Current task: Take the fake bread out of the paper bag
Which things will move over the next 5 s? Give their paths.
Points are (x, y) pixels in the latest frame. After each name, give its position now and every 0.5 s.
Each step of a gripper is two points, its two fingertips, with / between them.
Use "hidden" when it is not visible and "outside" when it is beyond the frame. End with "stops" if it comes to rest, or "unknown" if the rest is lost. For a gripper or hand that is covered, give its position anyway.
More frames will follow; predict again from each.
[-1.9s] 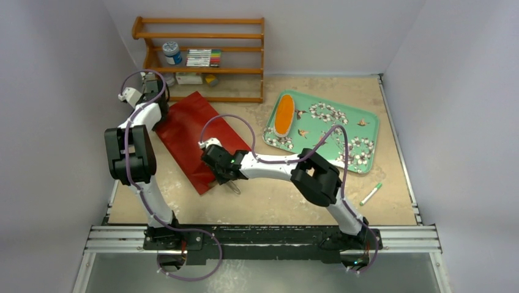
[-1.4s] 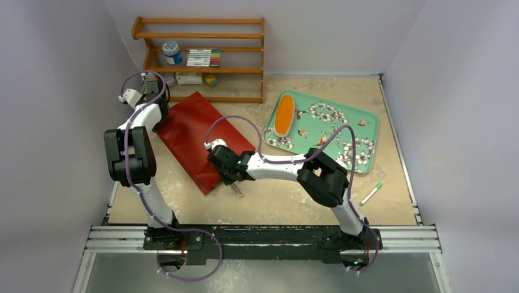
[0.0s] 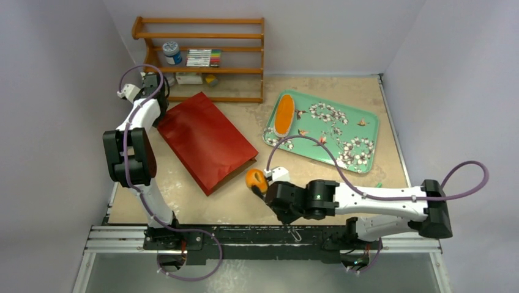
orange ring-shaped bread: (256, 180) hidden hidden hidden (302, 106) (303, 108) (304, 111) (305, 115) stops
black-tipped metal tongs: (277, 212) (288, 154) (301, 127) (307, 126) (306, 127) (306, 130) (306, 132) (306, 136) (305, 142) stops
robot's right gripper: (280, 216)/(281, 215) (278, 159)/(279, 159) (308, 128)/(309, 128) (302, 134)/(306, 135) (301, 136)/(306, 137) (302, 137)/(309, 138) (301, 139)/(309, 140) (302, 143)/(311, 144) (301, 144)/(310, 145) stops

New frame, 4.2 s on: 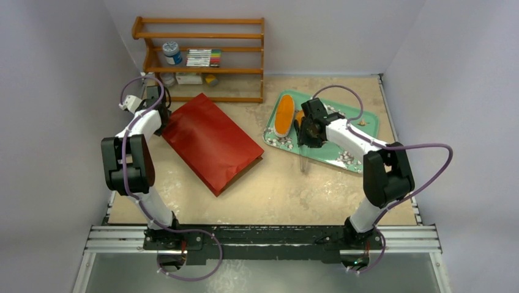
robot's left gripper: (157, 130)/(163, 119) (157, 130)/(163, 119) (157, 130)/(163, 119) (157, 130)/(163, 119) (157, 130)/(163, 118) (157, 131)/(163, 118) (158, 131)/(165, 118) (158, 132)/(165, 118) (156, 126)/(163, 111) (176, 110)/(187, 97) (218, 106)/(233, 97)

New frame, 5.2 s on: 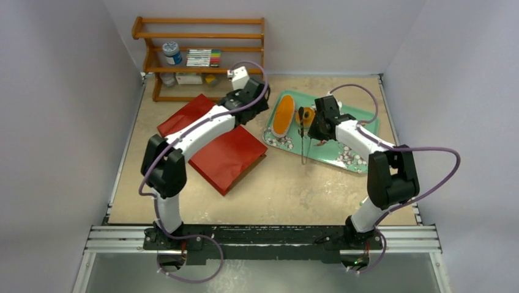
black-tipped metal tongs: (307, 136) (295, 138) (284, 141) (281, 139) (276, 138) (267, 133) (260, 130) (270, 140) (283, 161) (283, 187) (279, 197)
robot's left gripper: (245, 109)/(260, 103) (242, 101)/(258, 94) (256, 109)/(272, 99) (263, 121)/(279, 112) (260, 125)/(261, 124) (238, 123)/(240, 122) (228, 124)/(230, 122) (233, 118)/(240, 111) (192, 105)/(201, 91) (151, 134)/(159, 115) (156, 144)/(160, 125)
robot's right gripper: (311, 135)/(312, 136) (294, 139)/(294, 139) (286, 140)/(287, 140) (283, 133)/(284, 133) (284, 131)/(285, 131) (282, 122)/(283, 122) (279, 120)/(280, 121) (288, 127)/(289, 127) (292, 153)/(293, 152) (290, 181)/(291, 181) (287, 186)/(288, 186)

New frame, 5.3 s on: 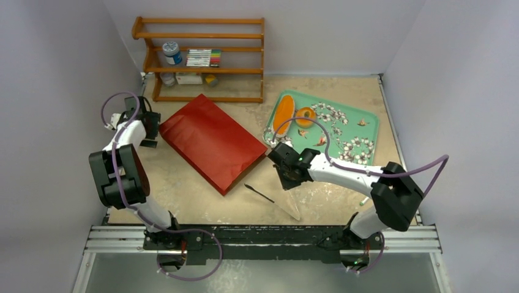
red paper bag: (214, 144) (215, 144) (215, 145) (214, 142) (209, 137) (205, 131) (203, 126) (200, 124) (202, 129) (204, 132) (206, 141)
robot's left gripper: (156, 141)/(159, 122) (165, 140)/(167, 123) (169, 135)/(169, 120) (170, 129)/(170, 119) (172, 124)/(172, 123) (151, 102)/(151, 101) (152, 101)/(152, 101) (149, 99)/(149, 98) (150, 109)/(149, 108) (146, 92)/(145, 91) (161, 133)/(161, 132)
robot's right gripper: (286, 187)/(288, 186) (285, 191)/(287, 190) (283, 189)/(284, 189) (282, 189)/(284, 188) (282, 188)/(283, 187) (281, 187)/(282, 186) (279, 188)/(280, 188) (278, 188)/(279, 187) stops

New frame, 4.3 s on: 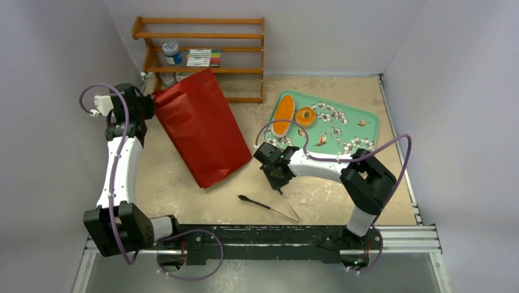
red paper bag: (203, 128) (205, 137) (207, 147) (210, 149) stops
robot's left gripper: (152, 98)/(152, 97) (151, 107)/(151, 106) (153, 141)/(153, 140) (154, 143)/(155, 138) (155, 146)/(156, 137) (150, 139)/(152, 130) (135, 122)/(137, 112) (153, 123)/(157, 113) (158, 126)/(162, 116) (162, 135)/(166, 125) (165, 141)/(170, 132)
robot's right gripper: (276, 188)/(277, 187) (275, 188)/(276, 187) (275, 188)/(276, 187) (271, 189)/(279, 185) (264, 180)/(285, 170) (272, 190)/(288, 182) (269, 189)/(286, 181) (266, 200)/(285, 187) (268, 212)/(287, 199) (269, 212)/(287, 201) (268, 209)/(282, 200)

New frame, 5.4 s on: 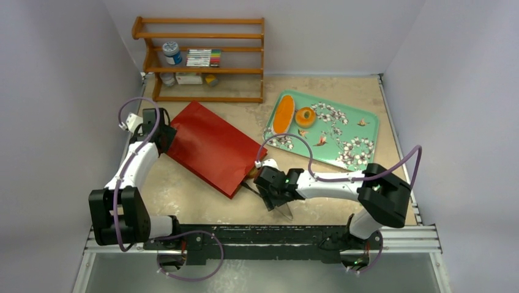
black-tipped metal tongs: (268, 197) (265, 193) (263, 188) (262, 185) (265, 187) (271, 196) (277, 206) (276, 184) (297, 142) (323, 131) (324, 137)
golden-brown bread slice: (252, 170) hidden hidden hidden hidden (256, 170) (260, 174) (265, 149) hidden hidden hidden
robot's left gripper: (168, 143)/(172, 134) (168, 143)/(172, 134) (169, 145)/(173, 137) (169, 146)/(174, 138) (170, 141)/(175, 132) (171, 137)/(175, 128) (173, 131)/(176, 122) (172, 131)/(176, 122) (170, 129)/(173, 120) stops
robot's right gripper: (270, 204)/(283, 197) (267, 200)/(279, 193) (265, 194)/(277, 189) (265, 190)/(273, 186) (269, 191)/(276, 187) (272, 202)/(280, 199) (281, 220)/(289, 216) (274, 197)/(283, 195) (297, 136)/(305, 137) (322, 141)/(330, 143) (319, 146)/(328, 148)

